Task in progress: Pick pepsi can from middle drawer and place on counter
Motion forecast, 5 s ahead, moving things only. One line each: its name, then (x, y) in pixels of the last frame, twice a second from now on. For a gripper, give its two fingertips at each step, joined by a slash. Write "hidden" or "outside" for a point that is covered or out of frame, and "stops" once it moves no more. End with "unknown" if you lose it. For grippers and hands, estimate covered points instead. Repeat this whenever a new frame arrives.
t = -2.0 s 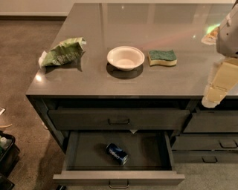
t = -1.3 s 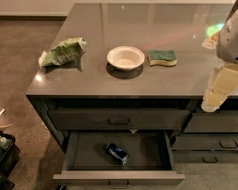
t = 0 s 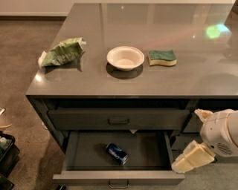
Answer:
robot gripper: (175, 169)/(196, 111) (164, 179)/(189, 132) (153, 189)/(182, 153) (149, 189)/(182, 151) (143, 189)/(176, 153) (132, 181)/(161, 142) (127, 177)/(154, 138) (123, 179)/(149, 140) (111, 180)/(136, 141) (107, 180)/(130, 141) (106, 181)/(130, 142)

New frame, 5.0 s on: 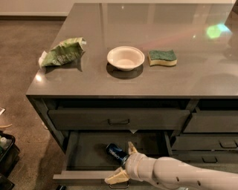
robot gripper: (106, 181)/(130, 142) (113, 174)/(137, 140) (117, 170)/(141, 139) (116, 169)/(140, 138) (110, 166)/(133, 135) (105, 165)/(126, 134) (100, 165)/(120, 134) (103, 166)/(123, 135) (108, 165)/(127, 136) (111, 163)/(129, 138) (115, 156)/(125, 143)

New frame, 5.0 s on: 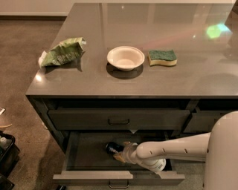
blue pepsi can: (117, 150) (118, 149) (120, 148) (124, 148) (134, 152) (144, 156) (148, 154) (151, 138) (154, 123) (153, 123) (155, 114)
robot gripper: (115, 156)/(125, 143) (116, 155)/(125, 142) (117, 154)/(126, 142) (121, 154)/(130, 142) (130, 159)/(140, 147) (139, 163)/(150, 151) (144, 162)/(155, 149) (147, 148)/(157, 131) (151, 134)/(161, 114) (150, 134)/(160, 115) (152, 126)/(161, 105)

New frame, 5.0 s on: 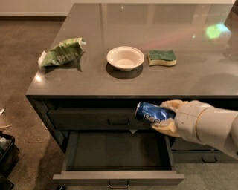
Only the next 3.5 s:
blue pepsi can: (155, 114) (158, 91) (159, 77) (158, 68) (157, 59) (160, 62) (162, 66) (164, 71)
robot gripper: (152, 126)/(161, 105) (155, 103)/(164, 80) (156, 88)/(164, 66) (156, 78)/(163, 57) (155, 68)/(162, 48) (157, 71)/(165, 52) (159, 74)/(167, 55) (161, 79)/(169, 61)

